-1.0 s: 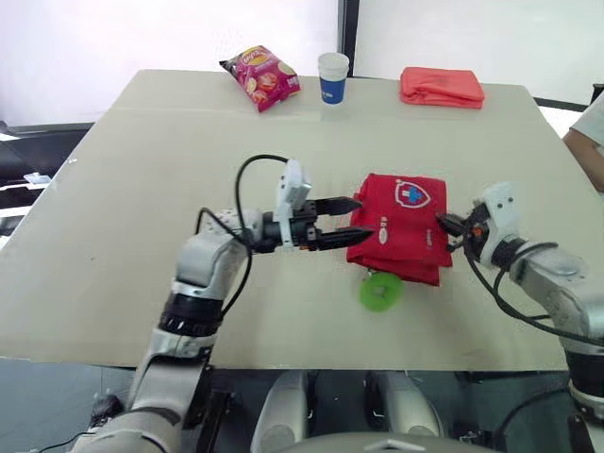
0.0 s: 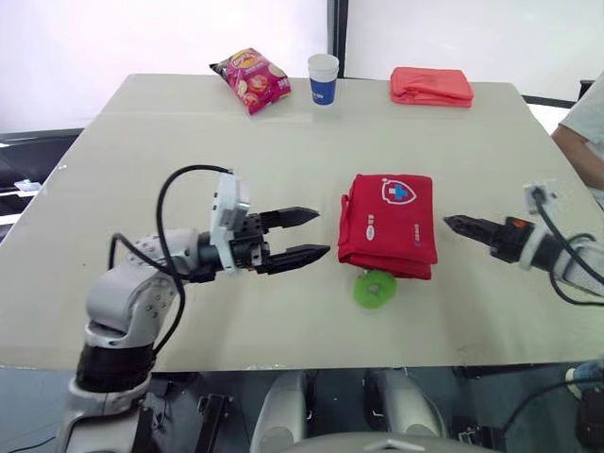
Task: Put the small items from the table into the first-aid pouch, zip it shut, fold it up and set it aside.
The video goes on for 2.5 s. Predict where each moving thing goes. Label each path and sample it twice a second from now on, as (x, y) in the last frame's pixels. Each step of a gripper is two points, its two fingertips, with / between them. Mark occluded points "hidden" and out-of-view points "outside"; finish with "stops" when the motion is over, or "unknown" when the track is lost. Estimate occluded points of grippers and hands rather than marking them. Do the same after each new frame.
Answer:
red first-aid pouch: (388, 226) (396, 223) (453, 203) (541, 174) (532, 179) (519, 176)
left gripper: (319, 214)/(330, 248) (306, 221)/(321, 255) (319, 208)/(336, 242) (342, 174)/(362, 205) (347, 169)/(368, 200) (342, 174)/(362, 202)
right gripper: (444, 218)/(445, 221) (408, 231)/(412, 235) (461, 212)/(463, 216) (537, 182)/(533, 187) (520, 191)/(501, 199) (504, 188)/(462, 201)

